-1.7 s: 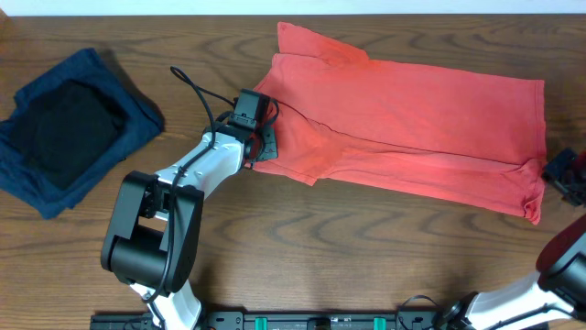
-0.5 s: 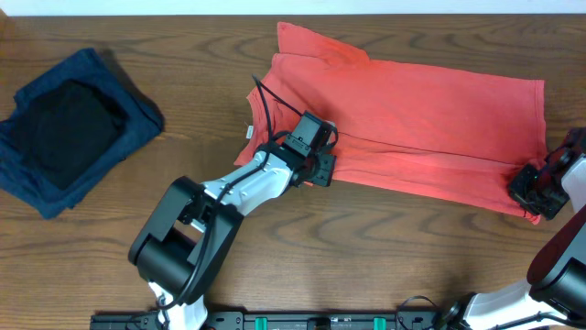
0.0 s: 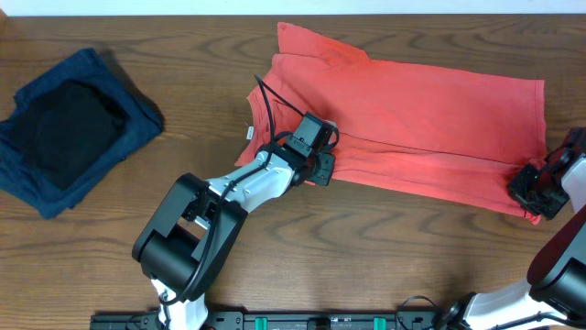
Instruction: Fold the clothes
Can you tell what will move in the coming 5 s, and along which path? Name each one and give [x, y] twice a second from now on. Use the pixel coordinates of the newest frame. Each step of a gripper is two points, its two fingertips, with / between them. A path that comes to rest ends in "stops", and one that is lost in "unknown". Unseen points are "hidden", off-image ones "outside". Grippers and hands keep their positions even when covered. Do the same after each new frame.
red printed T-shirt: [401, 124] [401, 124] [401, 124] [393, 129] [379, 138] [367, 152] [362, 159] stops
robot's left gripper: [326, 164]/[327, 164] [311, 132]/[327, 136] [241, 130]/[263, 129] [246, 145]/[257, 144] [238, 191]/[239, 191] [227, 221]/[228, 221] [221, 232]/[222, 231] [204, 148]/[245, 139] [222, 93]/[260, 90] [234, 84]/[267, 82] [261, 90]/[262, 90]
robot's right gripper: [514, 197]/[522, 203] [514, 197]/[522, 204] [513, 196]/[523, 204] [512, 196]/[523, 205] [514, 197]/[524, 205] [521, 209]/[530, 217] [522, 221]/[531, 228] [549, 161]/[568, 179] [510, 150]/[532, 163] [509, 151]/[531, 164] [505, 147]/[528, 159]

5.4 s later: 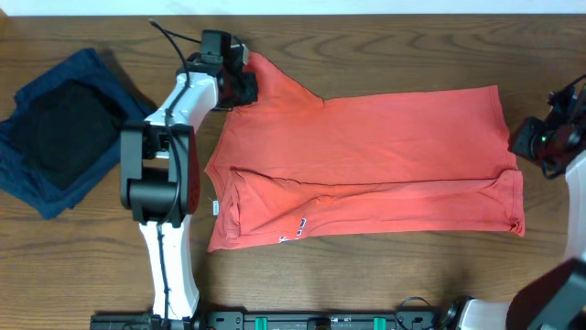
red printed T-shirt: [362, 160] [362, 162] [362, 163] [362, 163] [363, 170] [364, 185] [364, 193] [364, 201] stops
robot's left gripper: [255, 90]/[256, 90] [252, 97]/[253, 96] [252, 104]/[253, 104] [252, 106]/[253, 106] [248, 111]/[249, 111] [237, 154]/[238, 154] [236, 183]/[237, 182] [236, 212]/[239, 211] [230, 216]/[243, 213] [236, 197]/[249, 194] [259, 189]/[271, 186]
robot's right gripper: [510, 137]/[526, 145] [486, 102]/[510, 111] [476, 90]/[503, 98] [487, 93]/[487, 93] [501, 113]/[502, 113] [529, 153]/[529, 154] [531, 180]/[533, 181] [530, 188]/[536, 191] [520, 190]/[544, 201] [508, 197]/[536, 210] [497, 196]/[523, 209]

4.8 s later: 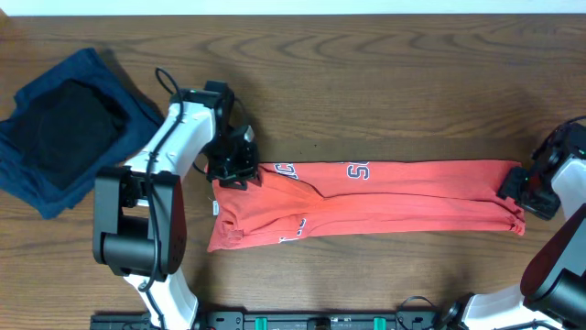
red printed T-shirt: [364, 201] [364, 201] [374, 199] [352, 200] [338, 201] [338, 201] [336, 201] [328, 201] [319, 202] [285, 195] [307, 195]
robot's left gripper: [252, 186]/[264, 183] [259, 191]/[271, 188] [248, 188]/[260, 185] [239, 183]/[251, 180] [239, 183]/[251, 180] [239, 183]/[251, 180] [228, 188]/[258, 181] [232, 205]/[261, 198] [246, 208]/[247, 207] [199, 177]/[200, 177] [309, 182]/[310, 182]
robot's right gripper: [504, 194]/[531, 208] [498, 197]/[510, 203] [521, 185]/[521, 185] [452, 177]/[452, 177] [397, 190]/[402, 189] [375, 189]/[387, 186] [406, 190]/[428, 188] [410, 188]/[435, 187] [412, 188]/[437, 187] [442, 186]/[468, 189] [440, 186]/[466, 189]

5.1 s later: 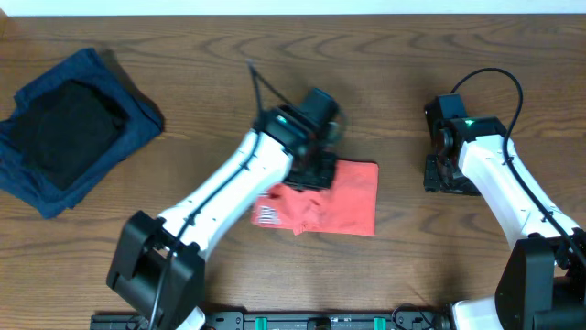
red printed T-shirt: [315, 195] [336, 199] [332, 195] [333, 195] [339, 200] [343, 200] [348, 200] [349, 200] [354, 198] [359, 197] [359, 197]
robot's left gripper: [329, 184]/[331, 184] [359, 192]/[362, 193] [330, 176]/[333, 177] [330, 171]/[333, 172] [354, 197]/[356, 198] [370, 204]/[385, 212] [282, 154]/[302, 157] [287, 185]/[306, 187] [290, 217]/[309, 220] [286, 225]/[306, 227] [288, 222]/[308, 224]
robot's right gripper: [440, 186]/[466, 189] [438, 187]/[464, 190] [420, 187]/[444, 187] [415, 187]/[439, 187] [415, 187]/[439, 187] [414, 187]/[439, 187] [387, 180]/[407, 178] [361, 189]/[381, 183] [403, 185]/[412, 184] [400, 176]/[421, 178] [363, 192]/[383, 189]

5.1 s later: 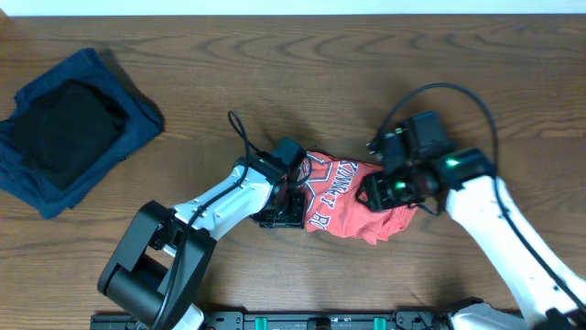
red printed T-shirt: [359, 197] [359, 197] [373, 210] [373, 210] [371, 210] [366, 203] [362, 190] stops
robot's left gripper: [288, 222]/[308, 224] [288, 222]/[308, 224] [289, 224]/[309, 226] [319, 179]/[337, 183] [331, 192]/[349, 197] [308, 227]/[318, 227] [296, 176]/[317, 174] [298, 172]/[318, 173] [314, 196]/[315, 196] [301, 219]/[301, 219] [294, 165]/[323, 169]
robot's right gripper: [353, 201]/[372, 197] [353, 220]/[353, 220] [404, 242]/[409, 242] [413, 230]/[418, 230] [416, 230]/[420, 231] [411, 206]/[416, 207] [405, 168]/[417, 168] [390, 177]/[402, 175] [394, 202]/[394, 202] [423, 194]/[423, 194] [414, 193]/[421, 194]

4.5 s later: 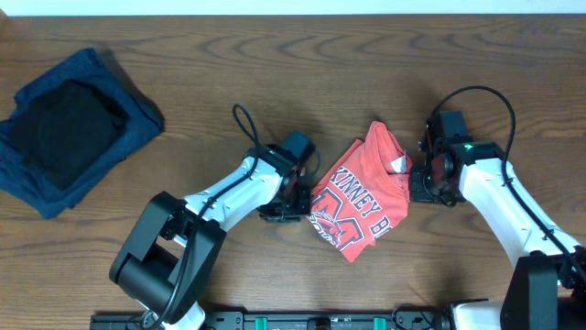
red printed T-shirt: [360, 192] [360, 192] [360, 192] [362, 196] [322, 160] [213, 92] [106, 81] [78, 96] [81, 106] stops
robot's left gripper: [301, 219]/[301, 219] [294, 165]/[323, 169] [335, 153]/[358, 162] [351, 166]/[366, 172] [343, 157]/[344, 157] [171, 70]/[172, 70] [76, 69]/[77, 69] [28, 109]/[43, 90] outside/[19, 73] [40, 116]/[64, 87] [35, 116]/[58, 88]
robot's right gripper: [423, 194]/[423, 194] [414, 193]/[421, 194] [414, 195]/[424, 197] [419, 204]/[429, 206] [419, 204]/[429, 206] [420, 205]/[430, 206] stops

